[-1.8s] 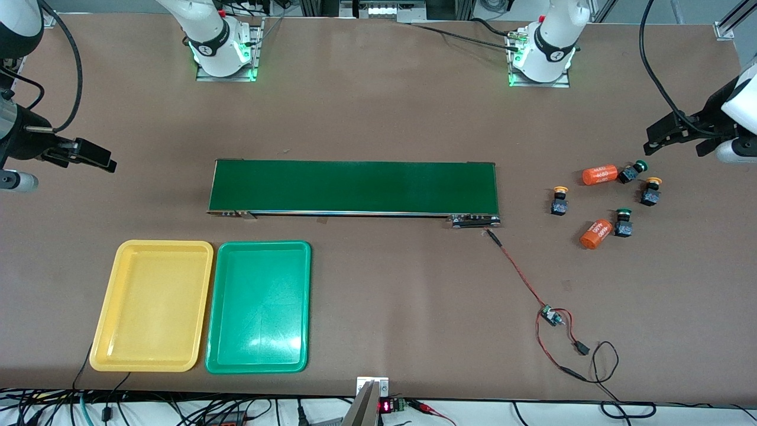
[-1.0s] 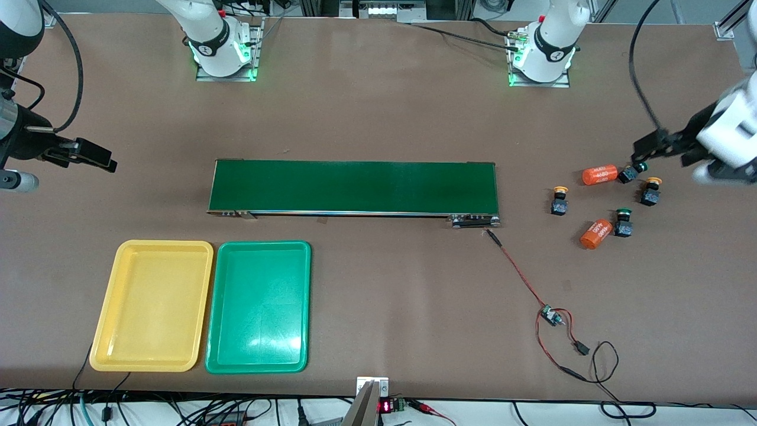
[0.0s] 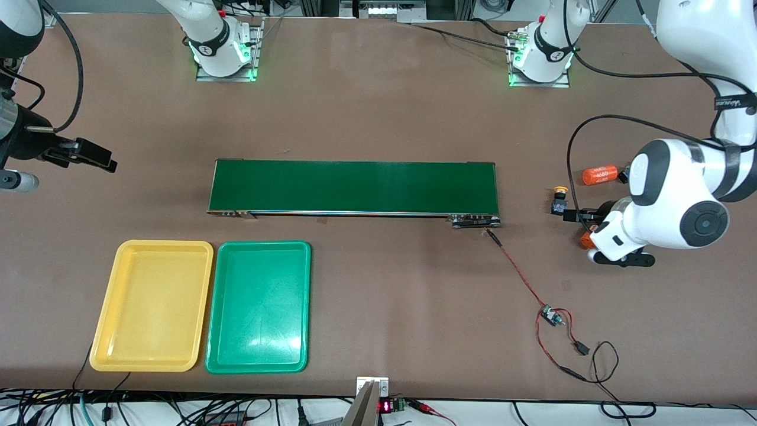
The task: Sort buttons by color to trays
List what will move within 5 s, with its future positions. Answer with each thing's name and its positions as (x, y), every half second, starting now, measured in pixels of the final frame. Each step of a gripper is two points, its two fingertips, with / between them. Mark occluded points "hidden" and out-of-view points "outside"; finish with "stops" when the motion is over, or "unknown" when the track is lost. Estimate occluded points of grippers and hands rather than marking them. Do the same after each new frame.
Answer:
yellow-capped push button: (559, 200) (559, 200) (559, 200) (559, 200) (552, 198) (544, 197) (522, 192) (482, 182) (473, 186) (468, 186) (463, 186)
robot's left gripper: (567, 215)/(603, 216) (556, 215)/(588, 218) (547, 204)/(577, 208) (545, 199)/(572, 203) (550, 200)/(563, 202) (545, 203)/(559, 206) (516, 201)/(531, 205) (478, 188)/(492, 192) (468, 186)/(481, 189) (465, 193)/(493, 199) (553, 220)/(585, 231)
robot's right gripper: (70, 164)/(113, 168) (70, 164)/(113, 168) (70, 164)/(113, 168) (70, 164)/(113, 168) (81, 169)/(123, 172) (98, 178)/(141, 180) (102, 179)/(144, 180) (103, 181)/(145, 182) (102, 181)/(144, 182) stops

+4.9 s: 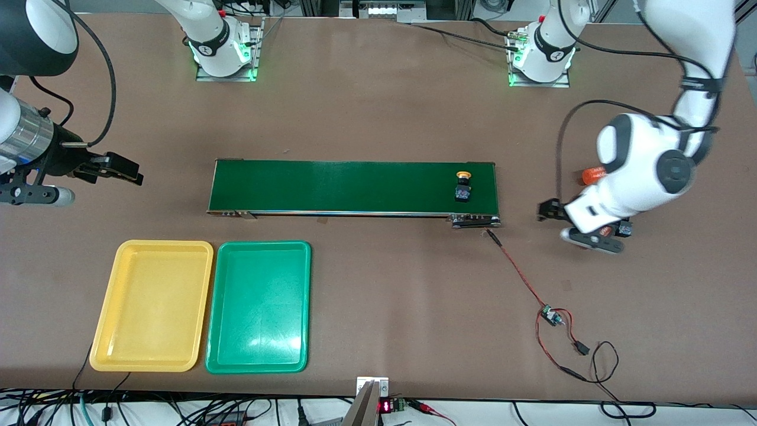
yellow-capped push button: (464, 186) (456, 186) (448, 186) (441, 186) (434, 186) (427, 186) (420, 186) (413, 186) (405, 186) (397, 186) (389, 185)
orange cylinder: (596, 233) (596, 233) (596, 233) (596, 233) (596, 235) hidden hidden (498, 193) (483, 185) (472, 181) (464, 183)
robot's left gripper: (543, 219)/(575, 228) (571, 222)/(602, 237) (584, 223)/(612, 240) (579, 225)/(604, 243) (586, 229)/(600, 239) (566, 218)/(580, 228) (512, 197)/(524, 209) (496, 181)/(500, 197) (483, 177)/(483, 193) (474, 172)/(472, 192) (518, 187)/(525, 220)
robot's right gripper: (97, 179)/(139, 182) (94, 178)/(136, 180) (83, 175)/(125, 177) (92, 178)/(131, 180) (141, 163)/(178, 166) (195, 146)/(232, 149) (213, 145)/(249, 150) (225, 153)/(260, 159) (237, 157)/(271, 163) (253, 168)/(286, 172) (260, 170)/(292, 173)

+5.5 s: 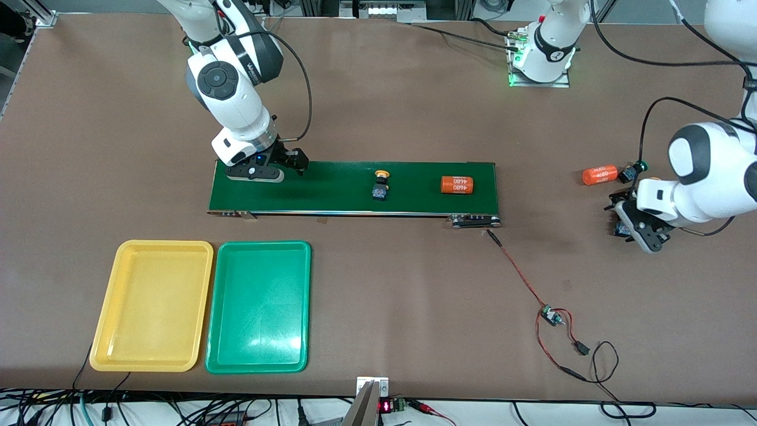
yellow-capped push button: (381, 185) (373, 185) (365, 185) (359, 185) (352, 185) (345, 185) (337, 185) (330, 184) (323, 184) (317, 185) (303, 189)
orange cylinder: (457, 185) (449, 186) (442, 186) (434, 186) (428, 186) (421, 186) (413, 185) (405, 185) (398, 185) (391, 185) (385, 185)
green-capped push button: (623, 222) (623, 222) (623, 222) (622, 223) (618, 224) (563, 210) (509, 191) (484, 185) (475, 186) (471, 188) (464, 188)
robot's left gripper: (608, 209)/(627, 238) (619, 213)/(646, 230) (612, 217)/(638, 229) (615, 222)/(627, 228) (613, 224)/(625, 231) (560, 206)/(573, 213) (500, 187)/(512, 194) (471, 184)/(483, 190) (469, 186)/(483, 193) (496, 185)/(524, 201) (571, 166)/(589, 192)
robot's right gripper: (267, 172)/(299, 174) (267, 173)/(300, 173) (271, 173)/(303, 173) (277, 175)/(309, 174) (275, 179)/(307, 179) (275, 178)/(307, 178) (291, 181)/(323, 182) (296, 185)/(328, 186) (297, 186)/(328, 187) (295, 191)/(325, 192) (302, 196)/(318, 197)

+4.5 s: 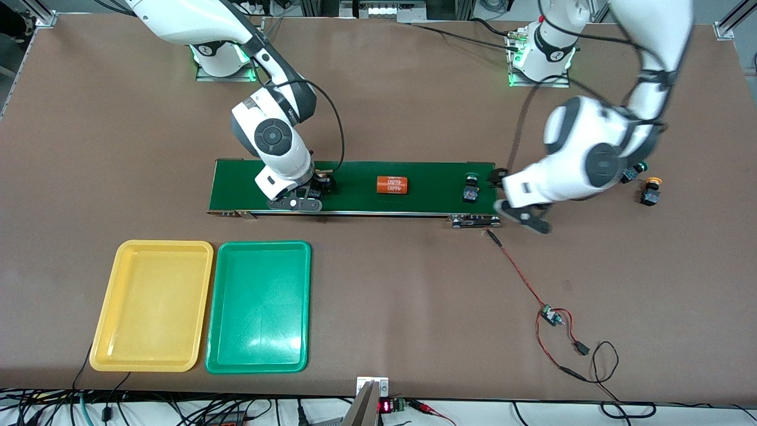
yellow-capped push button: (317, 185) (303, 189) (289, 194) (204, 198) (121, 204) (118, 224) (132, 247) (146, 269) stops
orange cylinder: (392, 185) (385, 185) (378, 185) (371, 185) (363, 185) (356, 185) (348, 185) (341, 185) (333, 184) (325, 183) (317, 183)
green-capped push button: (471, 188) (464, 188) (457, 188) (450, 187) (443, 187) (435, 187) (428, 187) (420, 187) (412, 187) (404, 187) (396, 187)
orange cylinder: hidden hidden (600, 175) (600, 175) (600, 175) (599, 178) (598, 182) (597, 186) (543, 192) (491, 190) (468, 184)
robot's left gripper: (493, 185)/(521, 201) (571, 166)/(589, 193) (585, 159)/(598, 189) (599, 161)/(608, 190) (599, 161)/(608, 189) (599, 163)/(608, 191) (601, 169)/(606, 187) (600, 180)/(602, 195) (557, 196)/(557, 212) (491, 184)/(489, 200) (472, 178)/(470, 194)
robot's right gripper: (295, 190)/(325, 192) (302, 196)/(318, 197) (279, 205)/(294, 207) (188, 214)/(205, 216) (111, 216)/(130, 216) (92, 241)/(110, 241) (99, 267)/(117, 266) (137, 283)/(152, 281) (139, 286)/(158, 284) (125, 273)/(155, 271) (123, 246)/(159, 244)

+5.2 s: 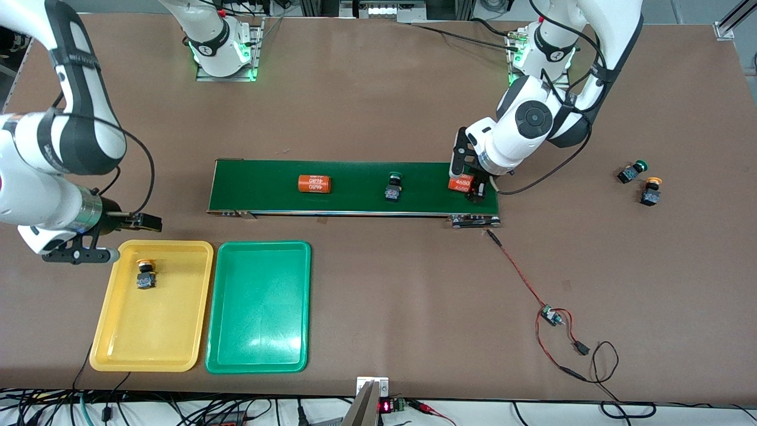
orange cylinder: (313, 183) (307, 183) (300, 183) (293, 183) hidden hidden (271, 183) (265, 183) (258, 183) (250, 182) (244, 182)
green-capped push button: (393, 187) (386, 187) (379, 187) (373, 187) (366, 186) (359, 186) (352, 186) (345, 186) (337, 186) (330, 186) (323, 185)
orange cylinder: (465, 183) (458, 183) (450, 182) (443, 182) (436, 182) (430, 182) (423, 182) (416, 182) (408, 182) (401, 182) (394, 182)
yellow-capped push button: (651, 191) (651, 191) hidden hidden (651, 191) (651, 191) (651, 191) (640, 192) (625, 194) (611, 196) (565, 189)
robot's left gripper: (471, 174)/(468, 195) (524, 190)/(529, 221) (607, 194)/(624, 224) (607, 179)/(623, 205) (634, 182)/(654, 206) (656, 191)/(683, 210) (649, 188)/(676, 204) (641, 186)/(667, 202) (644, 193)/(655, 200) (616, 197)/(627, 206) (552, 189)/(565, 197)
robot's right gripper: (121, 228)/(158, 229) (148, 197)/(187, 203) (187, 189)/(225, 194) (232, 195)/(268, 194) (281, 190)/(316, 190) (279, 191)/(314, 192) (232, 183)/(268, 184) (249, 170)/(282, 172) (261, 163)/(294, 166) (272, 166)/(305, 170) (285, 175)/(318, 178)

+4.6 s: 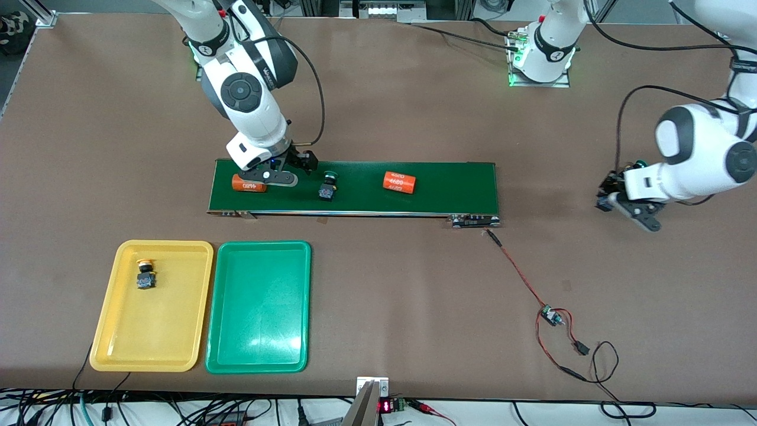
orange cylinder: (248, 182) (242, 182) (235, 182) (228, 182) (222, 182) (215, 182) (208, 182) hidden hidden hidden (179, 186)
green-capped push button: (328, 186) (321, 185) (314, 184) (308, 183) (303, 184) (297, 186) (288, 193) (251, 215) (234, 255) (242, 281) (255, 295)
orange cylinder: (399, 182) (392, 182) (385, 182) (379, 182) (372, 182) (366, 182) (359, 181) (352, 181) (346, 181) (338, 181) (331, 181)
yellow-capped push button: (607, 196) (549, 186) (503, 178) hidden hidden (464, 185) (461, 186) (454, 186) (447, 186) (439, 186) (433, 186)
robot's left gripper: (599, 195)/(610, 204) (535, 186)/(548, 193) (493, 177)/(507, 183) (468, 178)/(481, 183) (463, 182)/(476, 187) (461, 187)/(475, 192) (464, 183)/(494, 195) (551, 189)/(583, 199) (587, 177)/(614, 192) (611, 162)/(632, 185) (621, 164)/(637, 188)
robot's right gripper: (275, 169)/(307, 173) (286, 176)/(318, 180) (287, 179)/(319, 182) (287, 181)/(318, 183) (285, 184)/(314, 186) (285, 188)/(304, 189) (278, 199)/(293, 201) (238, 222)/(255, 223) (213, 267)/(231, 266) (239, 296)/(255, 292) (244, 302)/(263, 295)

